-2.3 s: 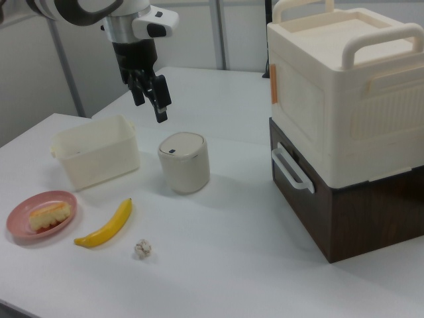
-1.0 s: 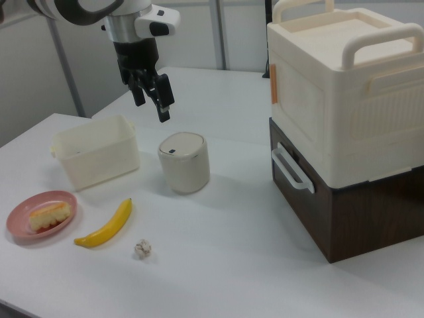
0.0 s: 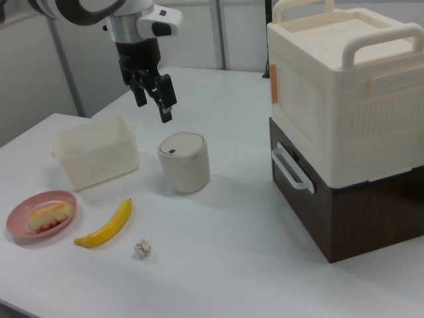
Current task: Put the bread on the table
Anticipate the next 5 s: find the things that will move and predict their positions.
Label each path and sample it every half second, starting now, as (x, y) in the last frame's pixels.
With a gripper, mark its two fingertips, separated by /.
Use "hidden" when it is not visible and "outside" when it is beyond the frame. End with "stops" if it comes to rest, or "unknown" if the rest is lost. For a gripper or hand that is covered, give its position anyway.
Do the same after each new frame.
bread roll with orange crust: (50, 216) (50, 216) (50, 216) (50, 216) (50, 216) (49, 215) (48, 213) (48, 212) (47, 210) (47, 208) (47, 205)
gripper: (167, 120)/(145, 106) (170, 121)/(148, 107) (167, 120)/(145, 106) (121, 122)/(96, 121) (90, 152)/(71, 155) (62, 191)/(46, 197) (67, 212)/(51, 219) (60, 198)/(44, 204) (51, 194)/(36, 200) (52, 206)/(37, 210) (46, 212)/(39, 214)

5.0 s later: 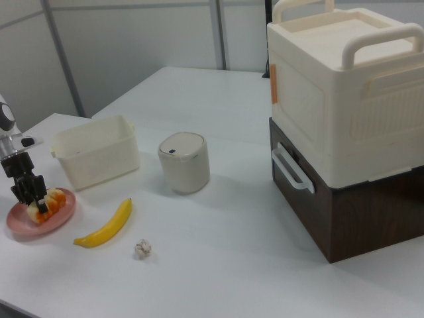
bread roll with orange crust: (46, 206) (50, 199) (79, 200) (120, 203) (161, 206) (180, 216) (188, 229) (195, 238) stops
gripper: (46, 211)/(38, 214) (45, 211)/(42, 212) (70, 176)/(68, 176) (124, 183)/(123, 183) (157, 210)/(156, 210) (193, 220)/(192, 220) (196, 216)/(190, 212) (197, 211)/(186, 205) (194, 156)/(185, 149) (159, 123)/(141, 115) (154, 110)/(129, 97)

